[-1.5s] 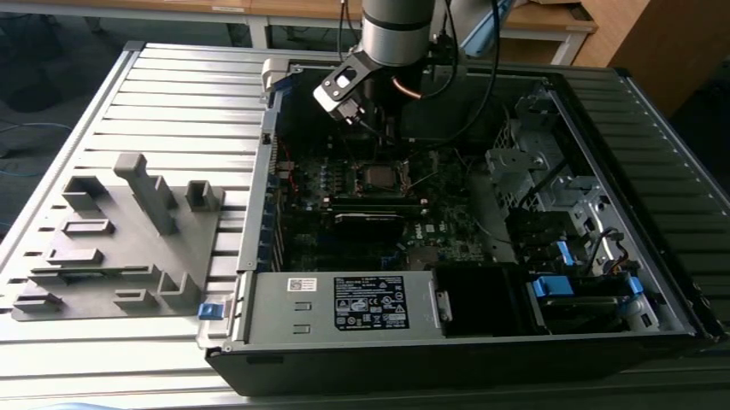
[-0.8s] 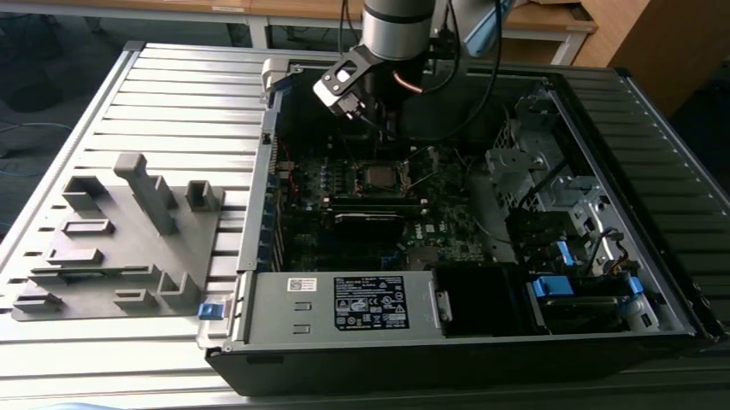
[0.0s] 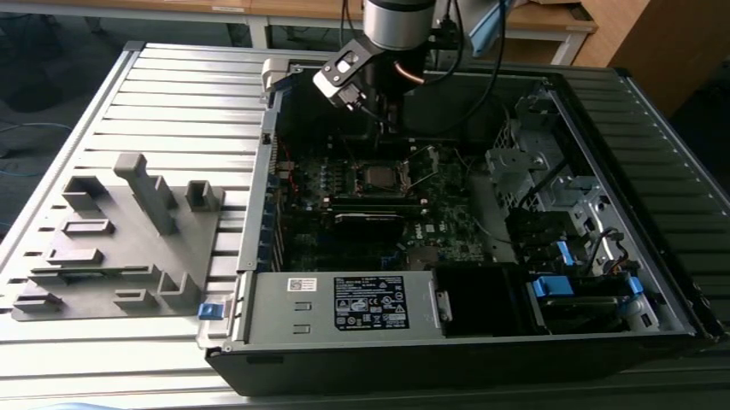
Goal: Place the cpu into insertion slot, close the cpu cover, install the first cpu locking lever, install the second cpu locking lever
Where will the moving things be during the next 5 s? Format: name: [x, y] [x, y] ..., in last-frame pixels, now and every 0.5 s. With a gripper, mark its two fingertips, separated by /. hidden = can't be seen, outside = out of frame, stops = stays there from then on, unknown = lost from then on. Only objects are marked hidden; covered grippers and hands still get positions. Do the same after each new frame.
gripper: [386, 149]/[386, 149] [387, 147]/[387, 147] [387, 146]/[387, 146] [387, 146]/[387, 146] [387, 146]/[387, 146] [387, 146]/[387, 145] [390, 146]/[390, 145] [394, 146]/[394, 145] [398, 146]/[398, 145] stops

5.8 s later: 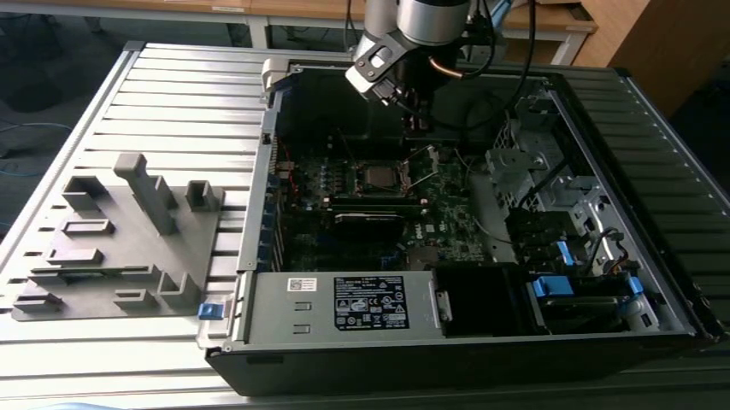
gripper: [411, 146]/[410, 145] [416, 146]/[416, 145] [418, 146]/[418, 145] [418, 146]/[418, 145] [422, 146]/[422, 145] [428, 146]/[428, 145] [434, 146]/[434, 145] [440, 145]/[440, 145] [446, 145]/[446, 145] stops

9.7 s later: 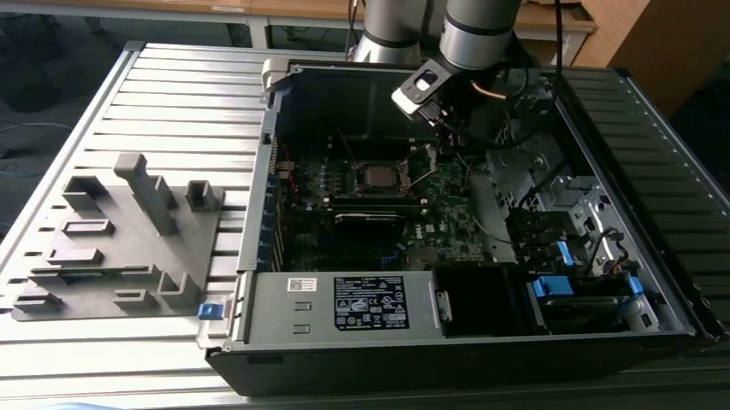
metal CPU socket cover: [421, 166] [418, 165] [415, 165] [412, 164] [408, 163] [399, 165] [390, 166] [383, 170] [380, 178] stops
gripper: [442, 157]/[442, 157] [438, 157]/[438, 157] [433, 157]/[433, 157] [427, 157]/[427, 157] [423, 157]/[423, 157] [420, 157]/[420, 157] [417, 157]/[417, 157] [416, 157]/[416, 157] [415, 157]/[415, 157] [412, 157]/[412, 157] [409, 158]/[409, 158]

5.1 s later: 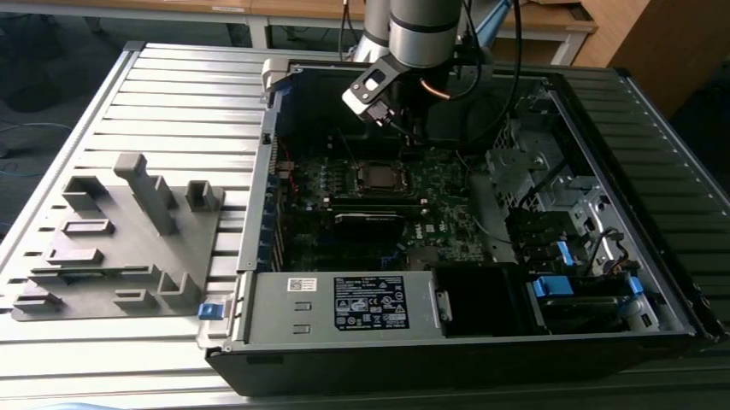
gripper: [409, 158]/[409, 158] [408, 158]/[408, 158] [408, 158]/[408, 158] [407, 158]/[407, 158] [403, 158]/[403, 158] [397, 158]/[397, 158] [396, 158]/[396, 158] [396, 159]/[395, 159] [395, 161]/[395, 160] stops

